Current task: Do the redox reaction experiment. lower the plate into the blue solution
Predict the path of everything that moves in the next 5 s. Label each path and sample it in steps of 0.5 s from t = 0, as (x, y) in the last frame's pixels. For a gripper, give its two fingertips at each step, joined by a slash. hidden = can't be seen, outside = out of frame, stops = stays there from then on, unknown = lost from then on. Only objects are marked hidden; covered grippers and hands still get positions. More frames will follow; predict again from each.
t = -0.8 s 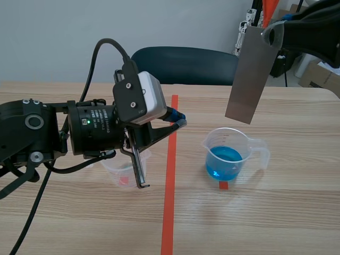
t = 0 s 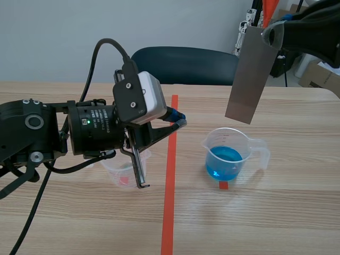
metal plate with orange clip: (251, 64) (251, 64) (250, 69) (249, 76) (247, 85) (244, 96) (232, 117) (232, 123) (233, 129) (233, 134) (230, 136)
robot's left gripper: (182, 123)/(182, 123) (181, 123)/(181, 123) (138, 136)/(138, 136) (105, 169)/(105, 169) (85, 203)/(85, 203) (71, 229)/(71, 229) (79, 245)/(79, 245) (65, 228)/outside stops
robot's right gripper: (272, 30)/(272, 30) (272, 30)/(272, 30) (272, 33)/(272, 33) (271, 34)/(272, 34) (261, 58)/(261, 58) (254, 72)/(254, 71) (240, 94)/(240, 94) (244, 107)/(244, 107) (243, 118)/(243, 117) (240, 120)/(240, 120) (236, 119)/(236, 119)

